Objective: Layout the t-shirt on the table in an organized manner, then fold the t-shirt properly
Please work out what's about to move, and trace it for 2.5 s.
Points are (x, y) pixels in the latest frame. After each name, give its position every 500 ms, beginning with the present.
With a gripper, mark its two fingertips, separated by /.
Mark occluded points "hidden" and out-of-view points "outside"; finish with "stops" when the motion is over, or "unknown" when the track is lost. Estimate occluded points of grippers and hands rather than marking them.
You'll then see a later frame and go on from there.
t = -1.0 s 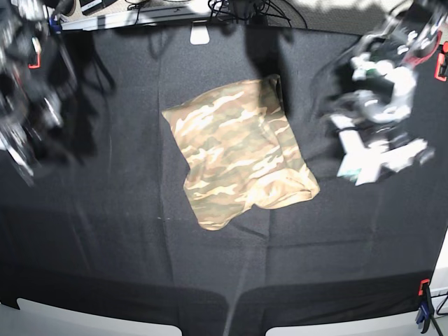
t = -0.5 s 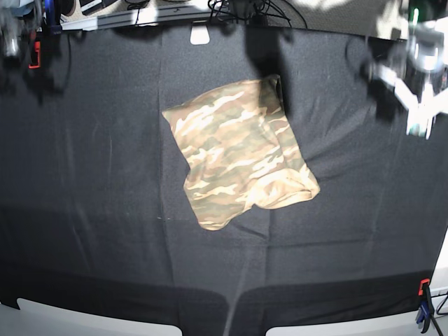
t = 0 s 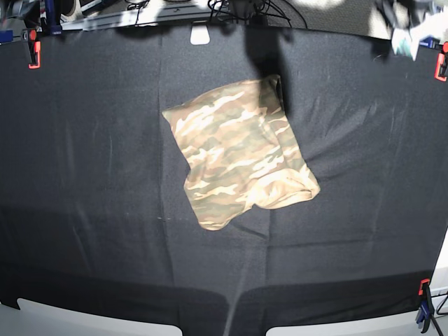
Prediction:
robot's left gripper: (414, 31)/(392, 23) outside outside outside (331, 3)/outside outside
robot's right gripper: (64, 17)/(47, 22) (105, 3)/(90, 8) outside outside outside outside

